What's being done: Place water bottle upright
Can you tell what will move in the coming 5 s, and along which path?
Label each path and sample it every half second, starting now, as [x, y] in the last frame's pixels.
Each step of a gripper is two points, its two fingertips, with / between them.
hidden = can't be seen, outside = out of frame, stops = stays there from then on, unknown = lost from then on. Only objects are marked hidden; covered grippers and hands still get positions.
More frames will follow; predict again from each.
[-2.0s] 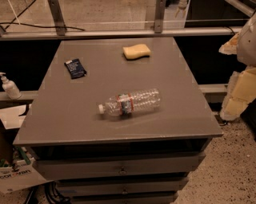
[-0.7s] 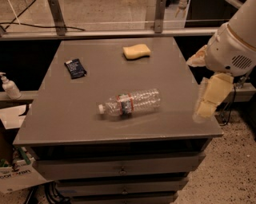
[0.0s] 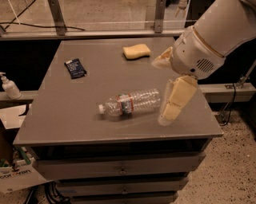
robot gripper with yellow fingers: [163, 123]/[153, 64] [147, 119]/[139, 60] [147, 120]/[138, 60] [138, 117]/[128, 62] [129, 115]/[118, 65] [127, 117]/[115, 68] [124, 120]/[112, 71] [129, 121]/[116, 73] [132, 124]/[119, 76] [128, 128]/[118, 80] [125, 127]/[118, 85]

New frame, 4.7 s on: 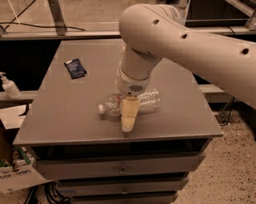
clear plastic water bottle: [130, 103] [131, 103] [131, 102] [129, 99] [123, 90] [118, 83] [113, 75] [110, 69] [113, 68] [116, 68] [116, 69]
robot gripper with yellow fingers: [127, 130]/[117, 81] [124, 125]/[118, 86] [121, 120]/[119, 92] [117, 113]/[117, 92] [110, 104]/[110, 83] [103, 92]/[105, 74] [97, 81]/[100, 64] [94, 70]/[99, 56] [99, 66]/[104, 53] [103, 65]/[107, 52] [105, 66]/[109, 53]

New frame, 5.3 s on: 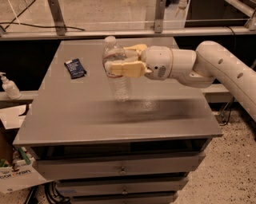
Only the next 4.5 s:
clear plastic water bottle: [117, 69] [119, 74] [121, 80] [121, 81] [122, 80] [128, 80] [129, 78] [128, 81] [127, 80] [126, 80]
robot gripper with yellow fingers: [106, 67]/[110, 53] [108, 72]/[112, 58] [112, 79]/[114, 65] [112, 81]/[115, 66] [112, 81]/[115, 66] [123, 97]/[119, 62] [129, 104]/[122, 59] [136, 101]/[128, 58] [143, 100]/[134, 58] [149, 99]/[140, 58]

